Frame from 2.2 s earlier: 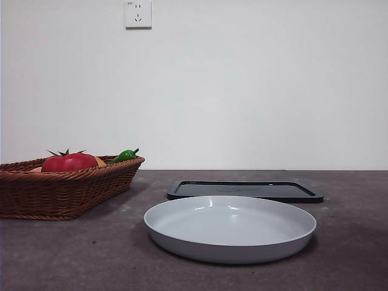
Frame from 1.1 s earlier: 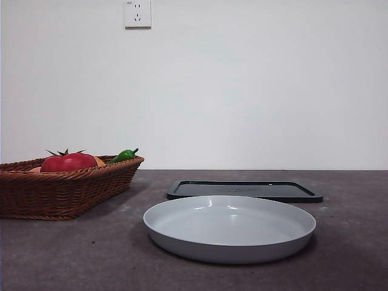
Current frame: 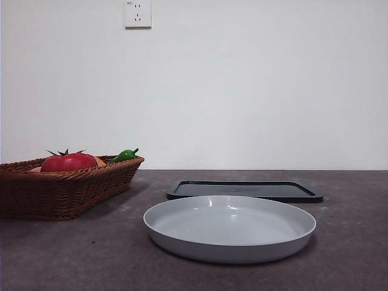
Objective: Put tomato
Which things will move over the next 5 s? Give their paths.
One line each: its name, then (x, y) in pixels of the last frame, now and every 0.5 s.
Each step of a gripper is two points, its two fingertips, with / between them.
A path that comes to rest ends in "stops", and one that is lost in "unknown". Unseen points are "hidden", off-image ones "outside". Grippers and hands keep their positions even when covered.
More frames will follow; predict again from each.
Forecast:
red tomato: (69, 176) (69, 176) (69, 176) (69, 176) (69, 176) (69, 176) (69, 176) (70, 177) (69, 177) (74, 152) (108, 96)
left gripper: outside outside outside (50, 29)/(7, 56) (66, 63)/(25, 83) (84, 113)/(47, 125) (92, 144)/(56, 150) (95, 160)/(57, 163) (94, 163)/(56, 166) (96, 139)/(60, 142) (128, 79)/(91, 89)

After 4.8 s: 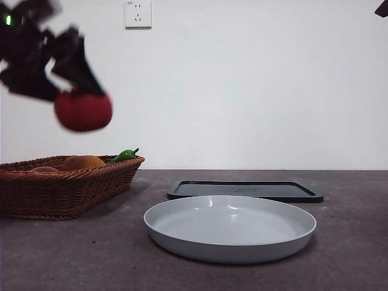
red tomato: (83, 109) (150, 77) (205, 139) (222, 195) (221, 201) stops
left gripper: (104, 95)/(67, 100) (170, 54)/(132, 73) (227, 118)/(188, 129) (248, 178)/(206, 177) (250, 171)/(207, 174) (215, 114)/(174, 134) (122, 35)/(91, 77) (36, 0)/(30, 67) (36, 0)/(30, 64) stops
right gripper: (375, 0)/(377, 14) (375, 0)/(377, 14) (375, 0)/(377, 14) (375, 0)/(377, 14) (375, 0)/(377, 14) (374, 0)/(376, 14) (368, 0)/(372, 19) (331, 11)/(347, 52) (250, 66)/(287, 100) (200, 148)/(246, 159) (189, 192)/(246, 189)

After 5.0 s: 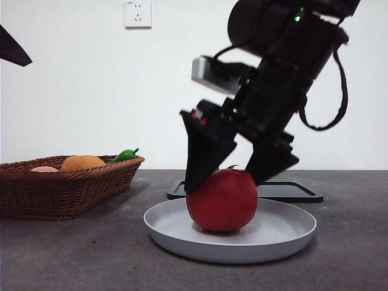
red tomato: (221, 201) (226, 196) (228, 96) (238, 156) (236, 173) stops
left gripper: (36, 0)/(30, 64) (36, 0)/(30, 64) (37, 0)/(30, 63) (37, 0)/(30, 63) (38, 0)/(31, 63) (38, 0)/(31, 63) (38, 0)/(31, 63) (38, 0)/(31, 63) (39, 0)/(31, 62) (53, 9)/(37, 47) (47, 27)/(43, 33)
right gripper: (189, 192)/(246, 189) (200, 208)/(250, 195) (207, 102)/(247, 102) (221, 162)/(254, 159) (220, 173)/(254, 170) (219, 150)/(260, 151) (250, 37)/(294, 55) (331, 0)/(347, 30) (344, 0)/(356, 44) (330, 6)/(346, 29) (329, 10)/(334, 17)

